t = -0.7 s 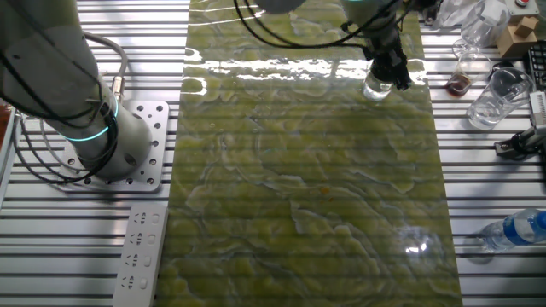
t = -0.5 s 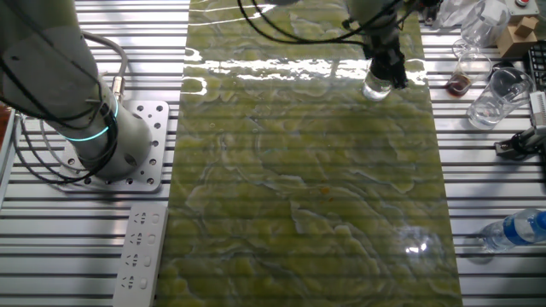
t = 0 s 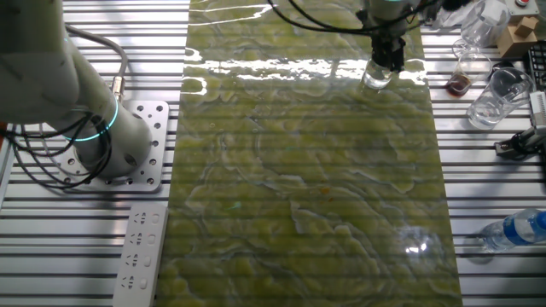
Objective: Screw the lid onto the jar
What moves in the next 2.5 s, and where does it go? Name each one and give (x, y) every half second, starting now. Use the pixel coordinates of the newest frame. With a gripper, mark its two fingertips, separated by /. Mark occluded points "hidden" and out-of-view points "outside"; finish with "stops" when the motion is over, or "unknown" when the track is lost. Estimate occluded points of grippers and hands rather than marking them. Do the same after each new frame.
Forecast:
gripper: (369, 34)/(390, 69) (369, 38)/(390, 72) (369, 39)/(389, 74) (369, 39)/(389, 74) (366, 40)/(386, 75) (363, 44)/(381, 75)

